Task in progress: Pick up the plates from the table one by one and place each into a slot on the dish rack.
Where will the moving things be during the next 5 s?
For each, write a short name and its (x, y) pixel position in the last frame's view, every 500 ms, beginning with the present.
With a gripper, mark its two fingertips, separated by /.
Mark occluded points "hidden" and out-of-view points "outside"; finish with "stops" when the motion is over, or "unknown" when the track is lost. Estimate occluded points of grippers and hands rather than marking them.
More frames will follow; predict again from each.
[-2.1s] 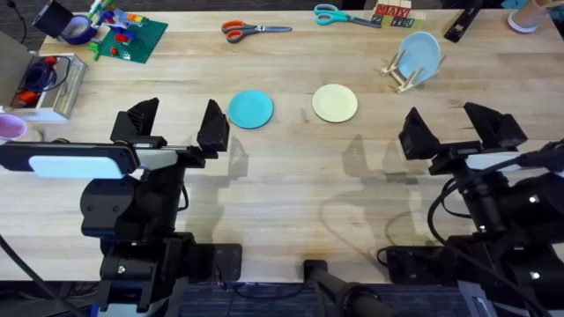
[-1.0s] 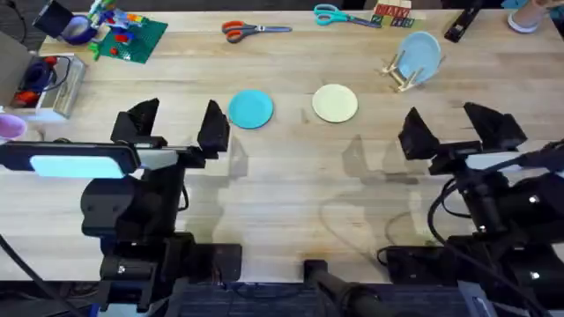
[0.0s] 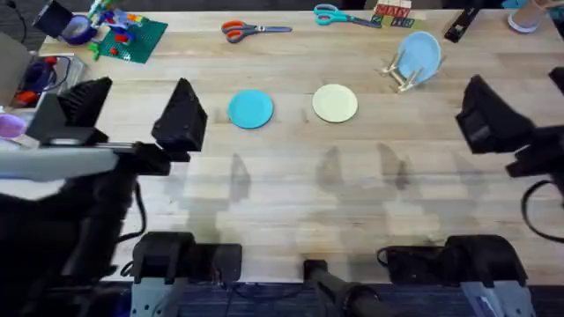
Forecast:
robot's left gripper: (108, 79)/(177, 79) (79, 46)/(159, 44) (99, 25)/(173, 18) (127, 34)/(186, 27) (171, 47)/(171, 47) (239, 48)/(239, 48) (271, 68)/(271, 68) (303, 87)/(303, 87) (314, 91)/(314, 91) (325, 89)/(325, 89) (322, 88)/(322, 88)
robot's right gripper: (481, 79)/(555, 73) (510, 39)/outside (499, 37)/outside (478, 50)/(548, 48) stops

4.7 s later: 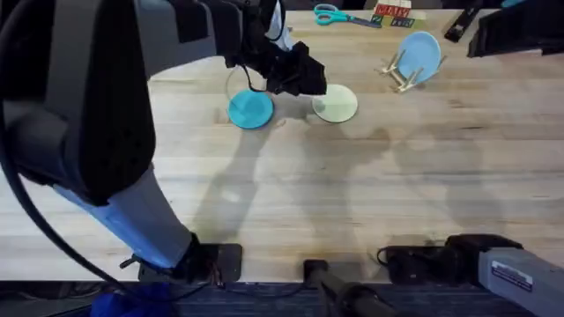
robot's left gripper: (323, 89)/(323, 89) (323, 86)/(323, 86) (320, 97)/(320, 97) (321, 95)/(321, 95) (319, 104)/(319, 104) stops
robot's right gripper: (478, 50)/(548, 48) (478, 50)/(548, 48) (478, 50)/(548, 48) (478, 50)/(548, 48) (478, 50)/(548, 48) (456, 52)/(515, 52) (406, 61)/(450, 65) (370, 82)/(400, 85) (349, 80)/(375, 85) (331, 87)/(354, 94) (328, 88)/(348, 94)

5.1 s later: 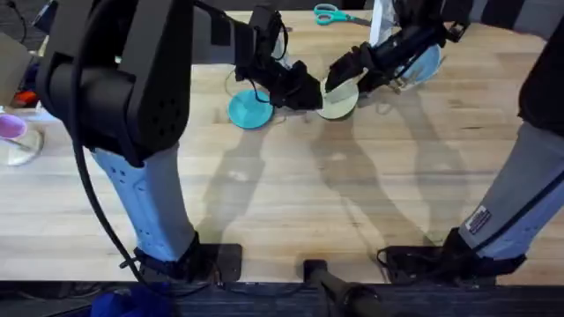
cream plate: (337, 97) (335, 94) (337, 99) (346, 91) (382, 63) (439, 43) (468, 38) (471, 35) (473, 24) (468, 21) (463, 18)
robot's left gripper: (318, 104)/(318, 104) (318, 104)/(318, 104) (319, 104)/(319, 104) (307, 85)/(307, 85) (282, 69)/(282, 69) (241, 77)/(241, 77) (220, 79)/(220, 79) (189, 77)/(249, 89) (187, 86)/(247, 98) stops
robot's right gripper: (329, 89)/(345, 94) (337, 89)/(337, 89) (338, 91)/(338, 91) (348, 94)/(348, 94) (379, 54)/(379, 54) (452, 34)/(452, 34) (473, 31)/(473, 31) (473, 29)/(473, 29) (482, 10)/(482, 10) (473, 9)/(473, 9) (467, 9)/(467, 9)

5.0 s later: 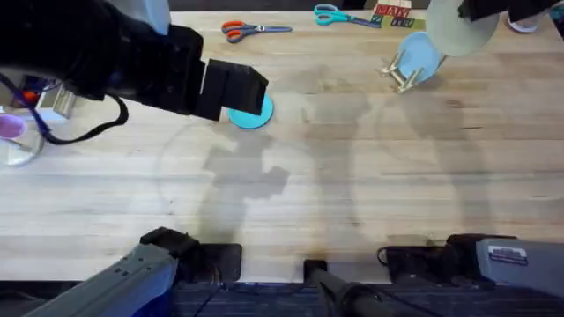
cream plate: (463, 18) (444, 21) (436, 26) (434, 29) (432, 31) (436, 32) (436, 31) (434, 33) (432, 37) (426, 46) (421, 50)
robot's right gripper: (467, 9)/(467, 9) (449, 10)/(450, 10) (437, 20)/(437, 20) (439, 21)/(439, 21) (435, 26)/(435, 26) (441, 25)/(441, 25) (440, 25)/(440, 25) (437, 26)/(437, 26) (435, 31)/(435, 31) (429, 39)/(429, 39) (423, 44)/(423, 44)

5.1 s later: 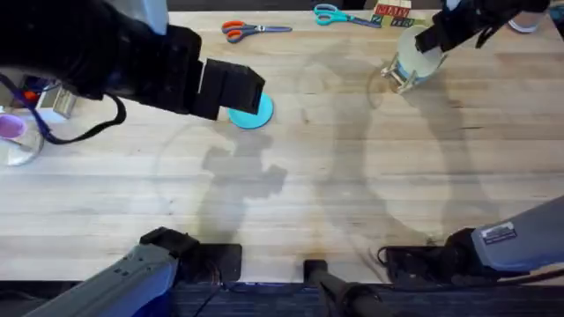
cream plate: (420, 51) (419, 54) (417, 56) (413, 59) stops
robot's right gripper: (422, 45)/(422, 45) (421, 47)/(421, 47) (419, 50)/(419, 50) (418, 51)/(420, 50) (417, 52)/(421, 49) (417, 51)/(421, 48) (444, 14)/(450, 11) outside (388, 42)/(443, 14) (382, 54)/(433, 27) (382, 54)/(433, 27)

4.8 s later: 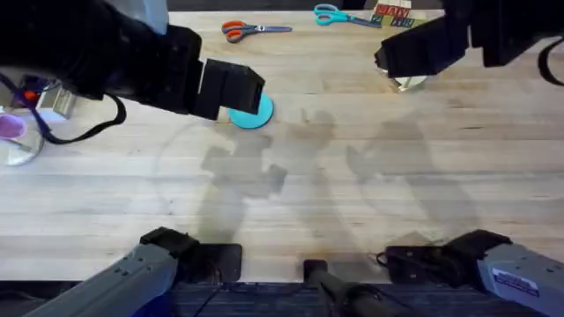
robot's left gripper: (183, 84)/(244, 96) (183, 84)/(244, 96) (211, 89)/(213, 90) (211, 94)/(211, 94) (202, 87)/(202, 87) (218, 108)/(218, 108) (224, 106)/(224, 106) (230, 102)/(230, 102) (233, 106)/(233, 106) (229, 100)/(229, 100) (230, 100)/(230, 100)

